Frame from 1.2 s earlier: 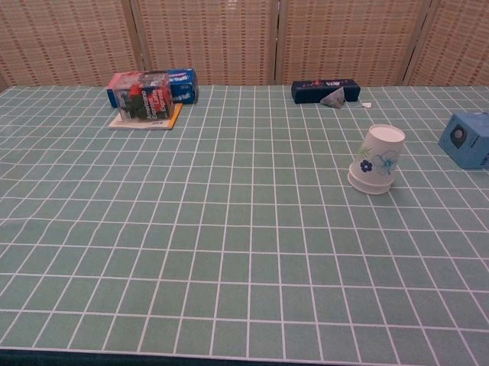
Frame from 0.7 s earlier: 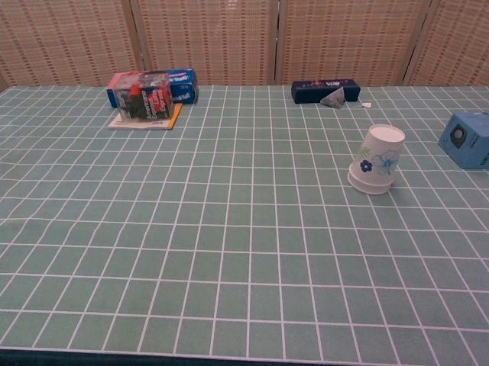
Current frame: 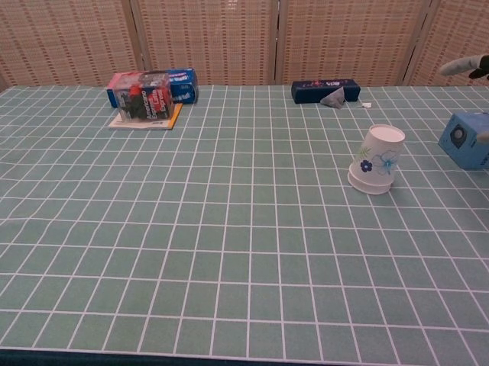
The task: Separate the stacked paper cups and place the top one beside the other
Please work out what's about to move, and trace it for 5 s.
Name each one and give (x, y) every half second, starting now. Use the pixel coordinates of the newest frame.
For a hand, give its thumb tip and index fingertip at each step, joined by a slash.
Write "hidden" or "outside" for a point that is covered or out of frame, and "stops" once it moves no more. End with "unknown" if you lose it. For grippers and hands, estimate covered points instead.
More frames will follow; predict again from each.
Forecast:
paper cup with blue flowers: (377, 156) (377, 156) (377, 156) (377, 156) (376, 155) (378, 139) (408, 103) (458, 102) (461, 132) (440, 149) (430, 155)
five-fingered robot hand: (478, 138)/(442, 71) (438, 138)/(399, 79) (421, 147)/(382, 97) (405, 150)/(373, 114) (397, 147)/(372, 123) (397, 129)/(375, 107) (433, 91)/(407, 67) (478, 88)/(460, 65) (481, 119)/(460, 99) (462, 137)/(438, 118) (451, 144)/(428, 124)

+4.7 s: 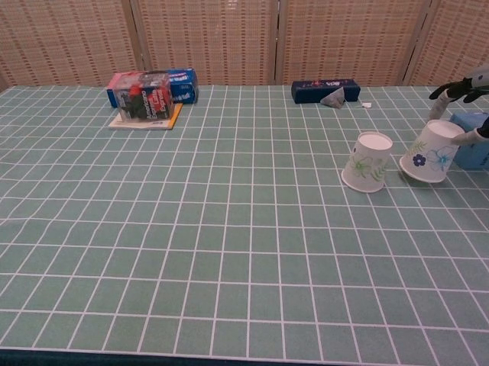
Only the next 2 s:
paper cup with blue flowers: (432, 152) (428, 157) (425, 160) stops
five-fingered robot hand: (454, 140)/(432, 120) (449, 146)/(425, 126) (450, 149)/(417, 112) (457, 133)/(422, 76) outside

